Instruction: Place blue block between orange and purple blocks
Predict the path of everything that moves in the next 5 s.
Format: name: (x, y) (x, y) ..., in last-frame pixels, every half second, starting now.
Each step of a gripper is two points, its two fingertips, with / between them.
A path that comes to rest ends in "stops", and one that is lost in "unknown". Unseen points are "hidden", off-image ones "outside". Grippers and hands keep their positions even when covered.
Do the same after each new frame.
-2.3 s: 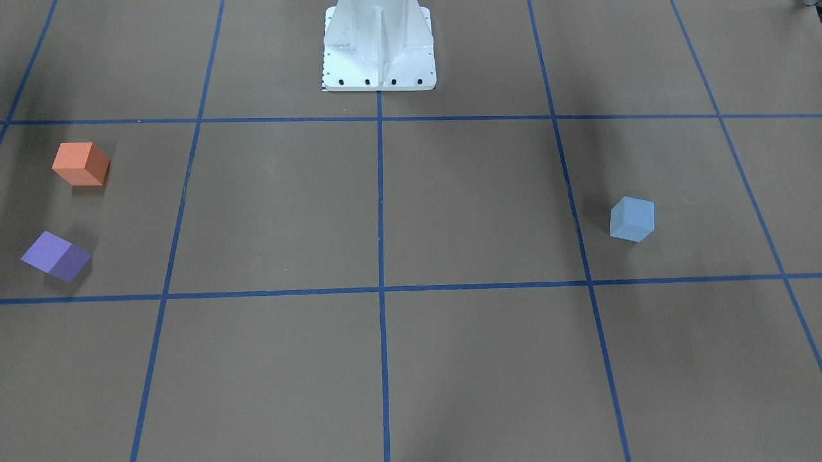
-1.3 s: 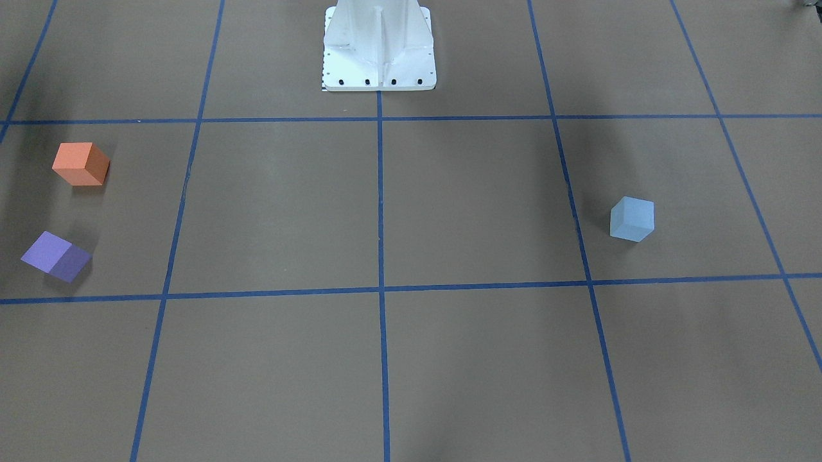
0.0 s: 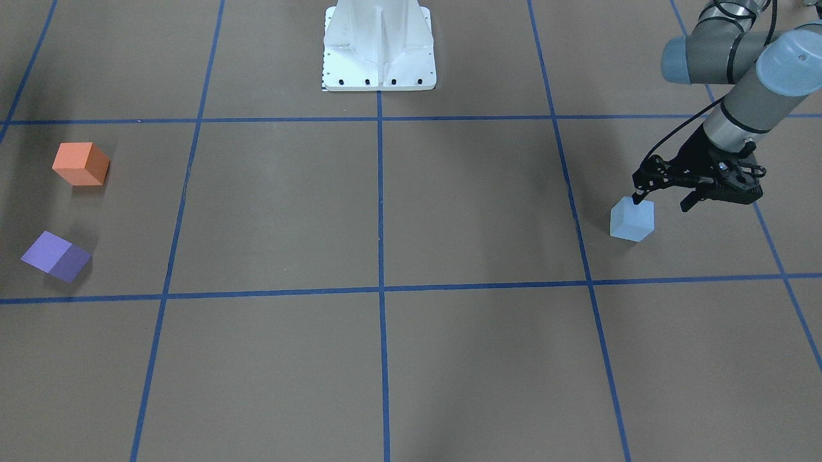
light blue block: (632, 218) (632, 218) (633, 217) (637, 213) (596, 203) (506, 201) (379, 219) hidden hidden hidden (387, 235)
robot's left gripper: (679, 212)/(634, 204) (661, 219)/(618, 212) (653, 230)/(611, 224) (644, 227)/(618, 223) (636, 211)/(608, 210) (512, 207)/(486, 209) (394, 223)/(368, 227) (385, 235)/(359, 239) (394, 240)/(369, 242) (407, 240)/(372, 242) (453, 245)/(404, 249)
robot's right gripper: outside outside outside outside outside outside outside outside outside (23, 166)/outside (130, 169)/(75, 172)

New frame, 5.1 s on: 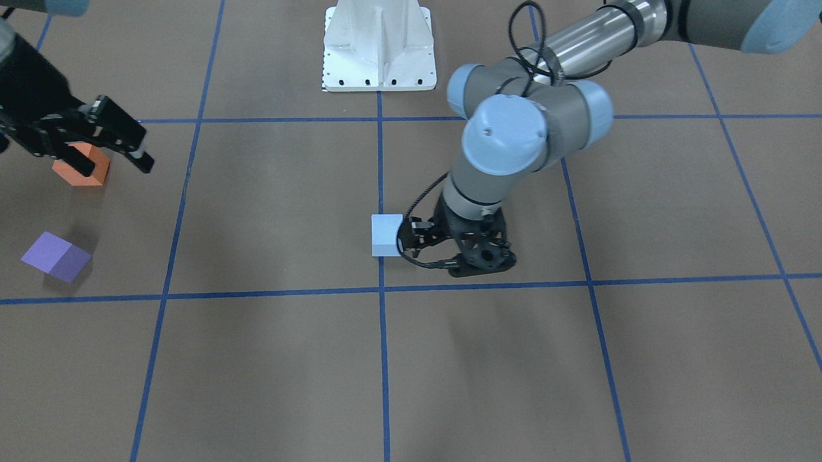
light blue block: (387, 235) (387, 235) (387, 235) (387, 235) (387, 235) (365, 222) (321, 196) (277, 170) (201, 162) (75, 182) (37, 202)
robot's left gripper: (468, 247)/(420, 251) (626, 256)/(577, 255) (764, 265)/(708, 258) (796, 267)/(739, 260) (797, 268)/(740, 260) (795, 268)/(739, 261) (795, 268)/(739, 261) (796, 267)/(739, 260) (807, 243)/(750, 233) (820, 229)/(763, 218) outside/(767, 222)
robot's right gripper: (155, 169)/(99, 172) (339, 169)/(285, 169) (414, 195)/(363, 195) (414, 222)/(366, 224) (404, 228)/(357, 230) (408, 235)/(363, 238) (405, 236)/(377, 237) (364, 182)/(332, 181) (217, 159)/(180, 160) (96, 182)/(58, 185) (51, 201)/(17, 204)

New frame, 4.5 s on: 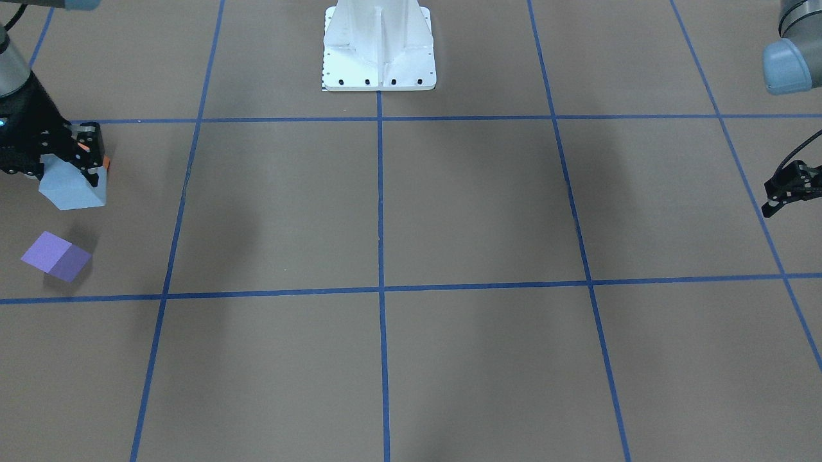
light blue block: (73, 182) (37, 203) (32, 213) (41, 212) (54, 207) (64, 204) (71, 204) stops
robot's left gripper: (820, 229)/(763, 218) outside/(767, 222) outside/(771, 226) outside/(771, 227) outside/(770, 227) outside/(770, 227) outside/(771, 227) outside/(770, 227) outside/(771, 227) outside/(771, 227) outside/(788, 220)
robot's right gripper: (95, 182)/(57, 186) (50, 201)/(17, 205) (49, 215)/(17, 217) (59, 208)/(28, 210) (71, 202)/(41, 204) (78, 205)/(49, 207) (86, 204)/(58, 206) (85, 207)/(57, 209) (93, 206)/(45, 210) (67, 202)/(13, 206) outside

